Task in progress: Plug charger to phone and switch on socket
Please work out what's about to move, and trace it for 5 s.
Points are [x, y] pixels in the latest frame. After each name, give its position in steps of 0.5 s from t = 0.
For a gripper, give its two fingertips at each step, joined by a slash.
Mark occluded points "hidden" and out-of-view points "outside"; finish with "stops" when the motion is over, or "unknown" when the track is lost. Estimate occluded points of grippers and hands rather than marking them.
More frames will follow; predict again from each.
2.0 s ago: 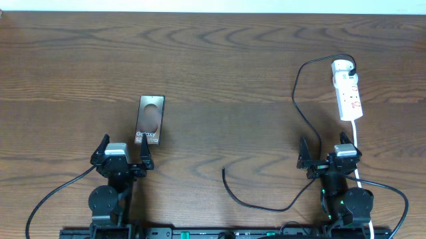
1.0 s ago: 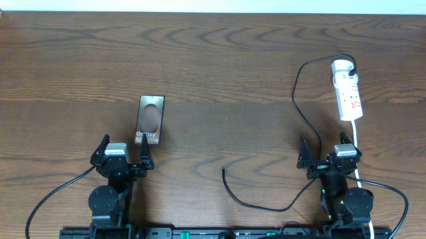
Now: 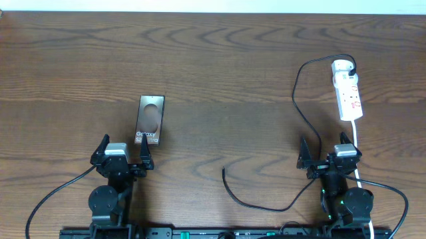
robot's left gripper: [107, 137]/[143, 138] [106, 137]/[144, 138] [91, 84]/[135, 84] [116, 61]/[152, 61] [127, 81]/[158, 80] [131, 96]/[161, 95] [132, 108]/[162, 107] [134, 114]/[163, 113] [134, 114]/[163, 116] [133, 119]/[162, 121] [134, 116]/[162, 118]

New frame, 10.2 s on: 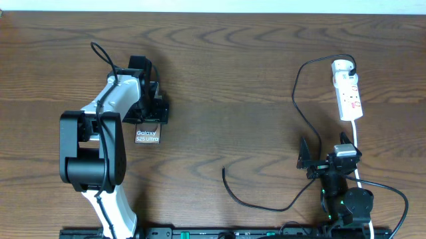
Galaxy smartphone: [150, 119] [150, 119] [149, 119] [149, 119] [149, 119] [149, 119] [149, 119] [151, 115] [156, 107] [161, 99] [162, 93]
robot's left gripper: [137, 122]/[164, 124] [138, 122]/[162, 124] [139, 122]/[161, 124] [140, 122]/[161, 124] [140, 122]/[161, 124] [140, 122]/[161, 123] [140, 122]/[161, 123] [141, 121]/[162, 122] [141, 103]/[163, 104] [160, 105]/[179, 97] [169, 102]/[175, 79]

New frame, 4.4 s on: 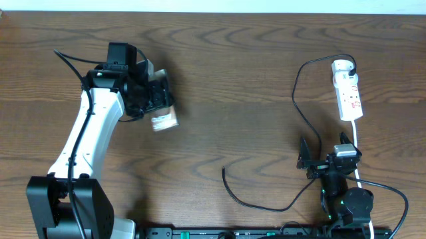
Galaxy smartphone: [160, 100] [162, 94] [166, 90] [172, 89] [174, 88] [174, 88] [175, 87] [160, 92] [150, 104] stops
robot's left gripper: [152, 104]/[173, 99] [170, 102]/[178, 82] [171, 102]/[172, 76] [175, 99]/[176, 74] [176, 99]/[176, 74] [176, 99]/[176, 73] [177, 99]/[177, 72] [164, 103]/[168, 78] [149, 113]/[155, 90] stops
robot's right gripper: [303, 137]/[340, 134] [303, 137]/[340, 134] [303, 137]/[340, 134] [303, 137]/[340, 134] [303, 137]/[340, 134] [303, 137]/[340, 134] [303, 137]/[340, 134] [303, 137]/[340, 134] [302, 136]/[338, 132] [289, 115]/[320, 106] [250, 60]/[257, 52]

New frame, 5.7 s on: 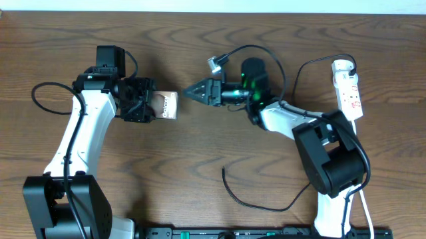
Galaxy smartphone: [154, 105] [162, 104] [168, 104] [168, 104] [168, 104] [167, 104] [167, 104] [180, 93] [203, 75] [228, 50] [218, 50]
robot's left gripper: [152, 113]/[155, 90] [163, 113]/[164, 89] [168, 114]/[170, 90] [169, 114]/[170, 90] [167, 114]/[169, 90] [167, 114]/[169, 90] [167, 114]/[169, 90] [165, 117]/[170, 87] [165, 97]/[178, 70] [175, 76]/[185, 52] [179, 75]/[180, 56]
robot's right gripper: [181, 93]/[189, 96] [165, 103]/[176, 106] [163, 106]/[171, 109] [164, 107]/[170, 108] [166, 107]/[169, 108] [167, 107]/[168, 107] [168, 107]/[168, 107] [170, 105]/[170, 105] [202, 80]/[202, 80] [235, 50]/[235, 51] [225, 52]/[225, 52]

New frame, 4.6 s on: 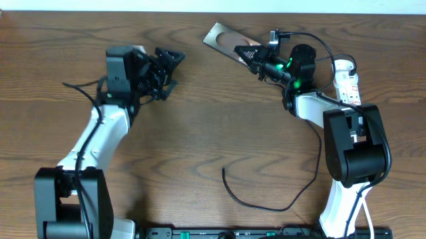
Galaxy smartphone: [232, 45] [215, 51] [201, 63] [193, 69] [189, 70] [187, 72] [185, 74] [183, 75] [182, 76] [180, 74] [178, 72]
robot's left gripper: [177, 77]/[185, 54] [178, 78]/[179, 59] [176, 69]/[176, 52] [166, 68]/[166, 52] [168, 68]/[167, 54] [166, 63]/[162, 49] [162, 61]/[158, 51] [161, 61]/[157, 52] [163, 63]/[157, 50] [165, 62]/[162, 54] [164, 60]/[164, 60]
robot's right gripper: [236, 49]/[236, 49] [220, 54]/[220, 54] [196, 69]/[196, 69] [195, 71]/[195, 71] [193, 73]/[193, 73] [185, 78]/[185, 78] [182, 79]/[182, 79] [182, 79]/[182, 79] [183, 78]/[183, 79] [184, 76]/[184, 76] [183, 74]/[183, 74]

